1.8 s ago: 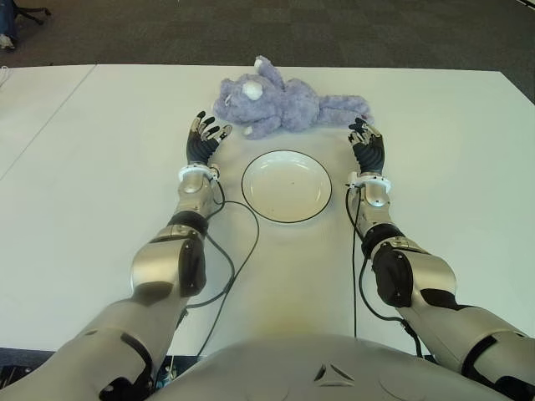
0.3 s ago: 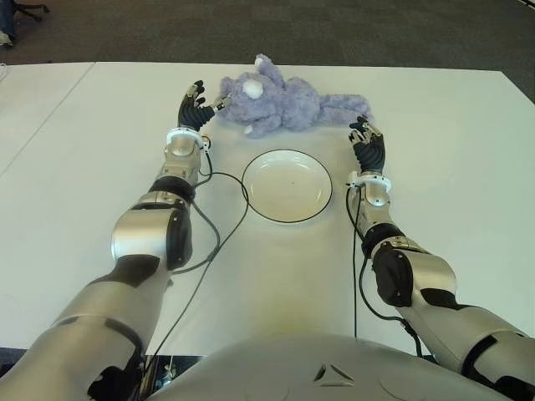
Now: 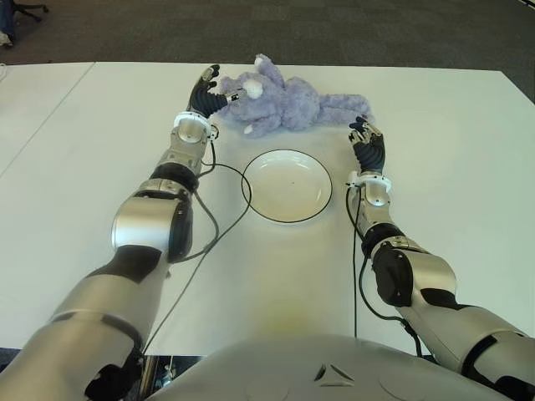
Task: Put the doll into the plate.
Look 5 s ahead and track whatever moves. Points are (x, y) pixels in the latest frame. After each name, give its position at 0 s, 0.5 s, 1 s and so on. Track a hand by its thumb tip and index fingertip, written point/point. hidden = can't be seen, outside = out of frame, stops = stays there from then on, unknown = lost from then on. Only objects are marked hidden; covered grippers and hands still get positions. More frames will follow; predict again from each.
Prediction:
purple plush doll: (284, 104) (284, 104) (284, 104) (285, 104) (286, 105) (284, 105) (281, 104) (278, 102) (273, 101) stops
left robot hand: (244, 92)/(217, 67) (255, 75)/(228, 44) (268, 84)/(246, 45) (264, 114)/(259, 72) (256, 139)/(268, 98) (242, 142)/(261, 106) (241, 138)/(257, 107) (242, 133)/(254, 107) (236, 133)/(249, 107) (222, 139)/(242, 114) (218, 152)/(242, 128)
right robot hand: (351, 135)/(359, 119) (351, 135)/(360, 119) (351, 135)/(360, 119) (351, 135)/(360, 119) (351, 135)/(360, 119) (351, 135)/(360, 119) (351, 134)/(359, 119) (351, 134)/(359, 119) (351, 134)/(359, 119) (349, 135)/(356, 119) (341, 139)/(347, 122)

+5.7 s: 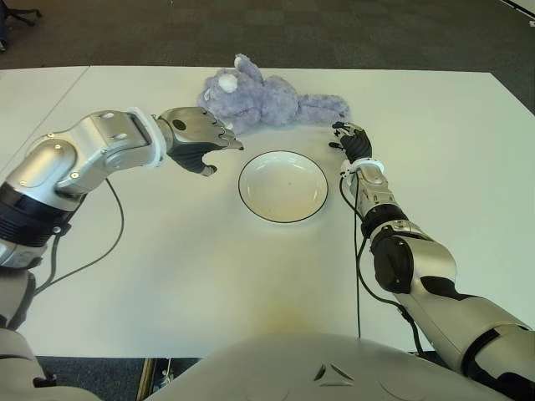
left robot hand: (214, 170)/(242, 148) (209, 175)/(235, 152) (211, 168)/(241, 144) (216, 109)/(243, 75) (232, 93)/(245, 54) (248, 105)/(252, 68) (259, 131)/(259, 97) (252, 137)/(254, 106) (244, 142)/(250, 115) (237, 148)/(245, 124) (231, 148)/(244, 124)

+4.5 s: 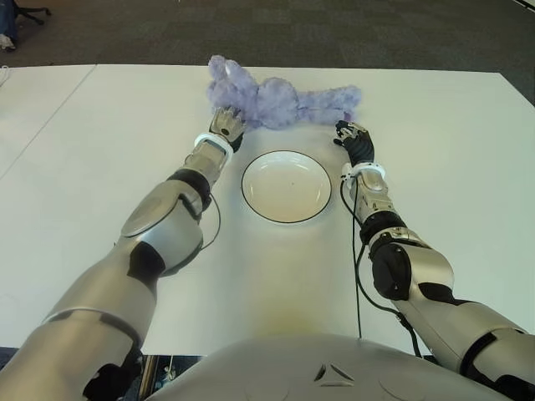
left robot hand: (237, 148)/(245, 124) (231, 148)/(244, 124) (224, 151)/(244, 126) (216, 167)/(245, 140) (221, 186)/(248, 161) (226, 174)/(257, 147) (231, 138)/(251, 104) (234, 97)/(241, 54) (239, 100)/(237, 60) (247, 132)/(245, 99) (249, 150)/(241, 120)

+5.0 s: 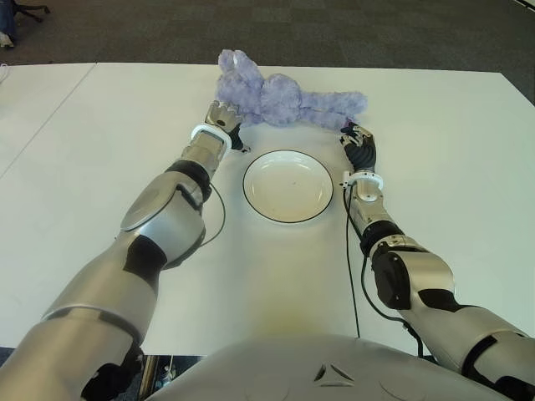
left robot hand: (249, 150)/(241, 119) (249, 150)/(242, 121) (249, 150)/(246, 123) (243, 161)/(249, 135) (236, 174)/(251, 149) (229, 175)/(243, 146) (223, 170)/(236, 136) (214, 158)/(221, 128) stops
right robot hand: (342, 140)/(342, 129) (342, 140)/(342, 130) (342, 140)/(342, 130) (342, 140)/(342, 130) (342, 140)/(342, 130) (341, 139)/(342, 128) (339, 138)/(342, 126) (340, 115)/(357, 90) (350, 94)/(371, 60) (359, 73)/(385, 29) (357, 79)/(381, 34)

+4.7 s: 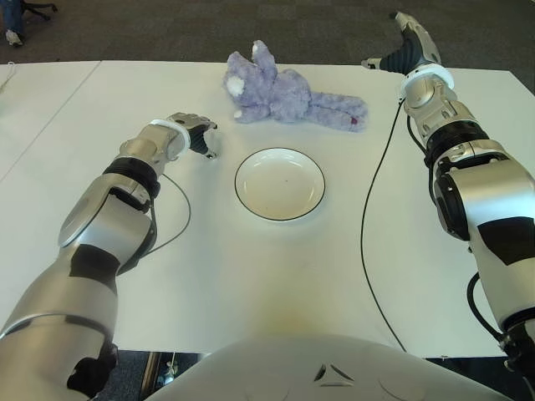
left robot hand: (214, 156)/(217, 127) (219, 157)/(221, 127) (224, 157)/(226, 126) (229, 159)/(232, 127) (234, 161)/(237, 127) (238, 162)/(241, 128) (240, 163)/(242, 129) (239, 163)/(242, 129) (232, 165)/(238, 130) (223, 164)/(231, 129) (223, 162)/(230, 126)
right robot hand: (364, 63)/(392, 15) (351, 93)/(371, 51) (339, 123)/(350, 87) (329, 146)/(337, 114) (323, 152)/(334, 121) (322, 154)/(332, 123) (325, 157)/(334, 126) (334, 171)/(337, 136) (360, 200)/(347, 156) (384, 231)/(352, 180) (383, 221)/(354, 171)

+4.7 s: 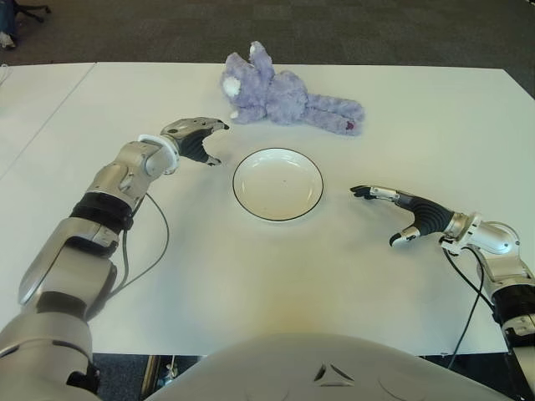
left robot hand: (220, 163)/(228, 127) (225, 162)/(232, 125) (231, 161)/(235, 123) (237, 160)/(238, 121) (236, 160)/(238, 122) (236, 160)/(239, 123) (238, 164)/(242, 122) (240, 167)/(244, 122) (241, 166)/(245, 120) (243, 164)/(246, 119) (244, 163)/(246, 116)
right robot hand: (390, 243)/(351, 190) (378, 206)/(356, 158) (365, 168)/(361, 126) (353, 130)/(366, 94) (340, 142)/(354, 108) (333, 149)/(346, 117) (327, 149)/(341, 120) (323, 150)/(337, 123) (323, 150)/(337, 126) (324, 150)/(336, 130) (323, 152)/(334, 135)

